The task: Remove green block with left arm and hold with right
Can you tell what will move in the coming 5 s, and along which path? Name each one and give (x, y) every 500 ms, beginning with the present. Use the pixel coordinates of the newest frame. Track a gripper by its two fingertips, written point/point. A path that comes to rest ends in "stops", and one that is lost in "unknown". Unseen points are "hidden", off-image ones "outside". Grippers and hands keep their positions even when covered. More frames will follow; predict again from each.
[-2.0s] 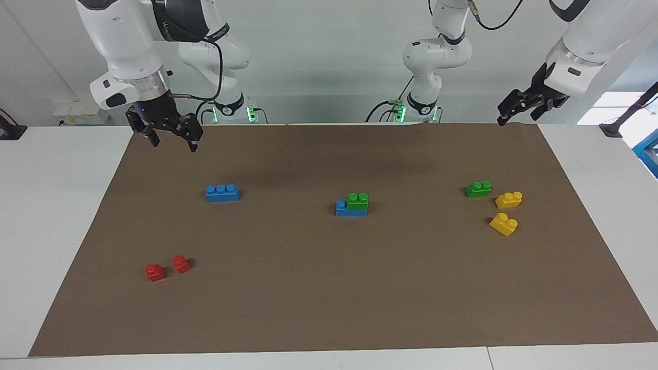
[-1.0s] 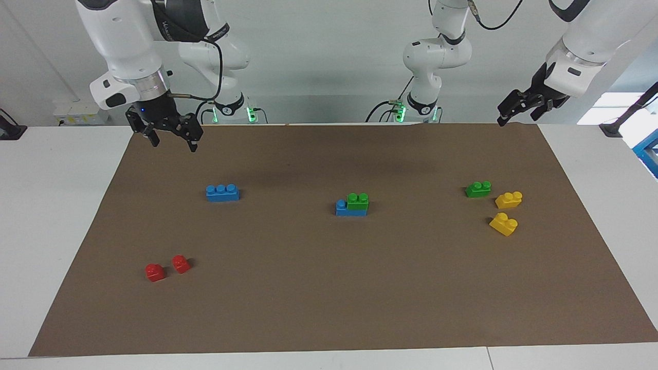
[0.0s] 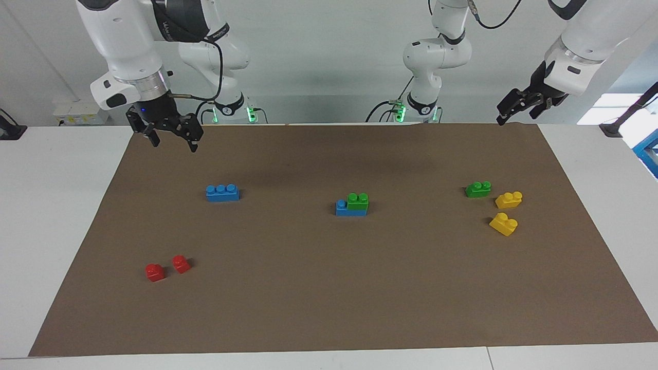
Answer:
robot's left gripper: (500, 124)/(528, 114) (464, 143)/(477, 122) (439, 153)/(439, 130) (421, 164)/(415, 142) (397, 183)/(389, 161) (389, 192)/(380, 169) (390, 192)/(381, 170) (391, 192)/(380, 170) (375, 192)/(365, 170) (372, 198)/(362, 176) (370, 203)/(360, 182)
robot's right gripper: (159, 144)/(195, 149) (179, 143)/(211, 151) (214, 147)/(239, 159) (254, 162)/(272, 179) (293, 175)/(303, 197) (323, 184)/(327, 209) (331, 193)/(334, 217) (333, 196)/(337, 220) (338, 199)/(342, 222) (340, 200)/(344, 223) (341, 206)/(344, 223)

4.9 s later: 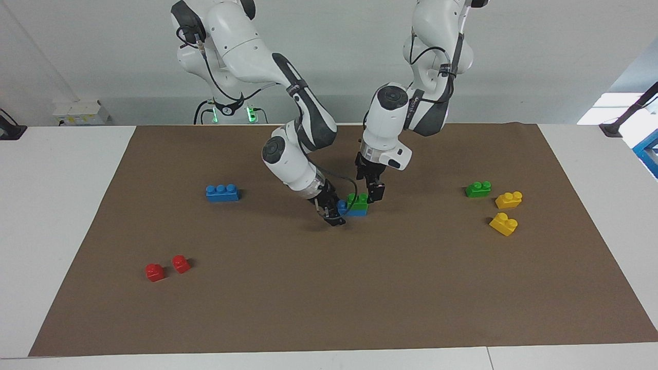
green block: (358, 201) (358, 205) (359, 205) (360, 204) (361, 204) (369, 205) (383, 202) (419, 201) (449, 204) (463, 212) (466, 219)
long blue block: (352, 209) (353, 212) (354, 212) (355, 212) (355, 212) (356, 213) (355, 213) (328, 216) (291, 219) (239, 226) (212, 228)
robot's left gripper: (371, 202)/(360, 181) (366, 208)/(356, 187) (364, 208)/(354, 187) (362, 208)/(353, 190) (361, 207)/(357, 199) (367, 207)/(363, 198) (387, 205)/(382, 196) (425, 205)/(421, 196) (463, 210)/(462, 201) (471, 218)/(472, 210) (468, 224)/(469, 216)
robot's right gripper: (341, 205)/(344, 223) (343, 211)/(345, 219) (345, 211)/(346, 219) (345, 211)/(347, 219) (345, 211)/(347, 219) (349, 211)/(351, 219) (347, 212)/(349, 220) (320, 217)/(322, 226) (261, 222)/(263, 232) (212, 230)/(214, 239) (203, 229)/(204, 237)

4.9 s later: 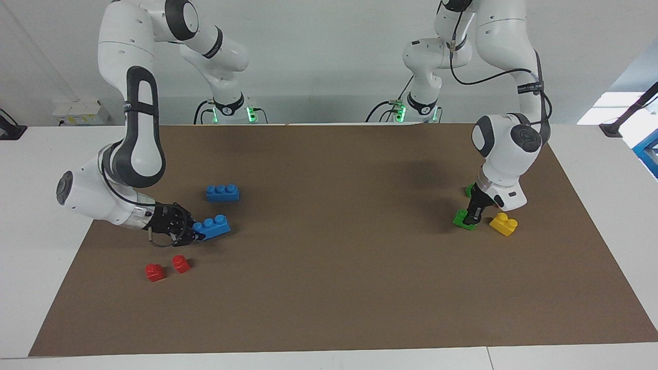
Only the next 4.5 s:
robot's left gripper: (468, 224)/(469, 215) (467, 224)/(470, 216) (469, 225)/(476, 208) (484, 204)/(496, 185) (492, 163)/(516, 151) (502, 134)/(531, 126) (497, 132)/(526, 123) (499, 128)/(531, 123) stops
robot's right gripper: (203, 229)/(204, 238) (208, 229)/(210, 237) (208, 228)/(210, 236) (210, 218)/(214, 237) (207, 206)/(213, 225) (200, 189)/(210, 206) (179, 165)/(202, 177) (160, 149)/(194, 152) (156, 137)/(192, 136) (150, 136)/(187, 137)

